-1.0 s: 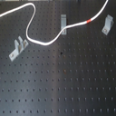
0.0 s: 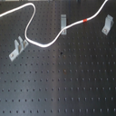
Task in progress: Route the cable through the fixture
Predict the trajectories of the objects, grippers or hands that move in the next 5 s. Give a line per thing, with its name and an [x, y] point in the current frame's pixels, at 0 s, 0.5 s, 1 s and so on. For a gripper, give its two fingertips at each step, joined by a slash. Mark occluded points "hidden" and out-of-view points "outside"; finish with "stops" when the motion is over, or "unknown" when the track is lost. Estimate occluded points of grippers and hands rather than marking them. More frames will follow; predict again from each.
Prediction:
white cable with red mark: [59, 34] [59, 34] [62, 30] stops
robot gripper: outside [111, 25]/[114, 30] [95, 24]/[101, 27] [95, 21]/[101, 24] [101, 17]/[106, 20] [105, 14]/[110, 17] [88, 15]/[93, 18] [93, 15]/[98, 18] [98, 14]/[104, 17] [93, 6]/[98, 10] [78, 3]/[81, 5]

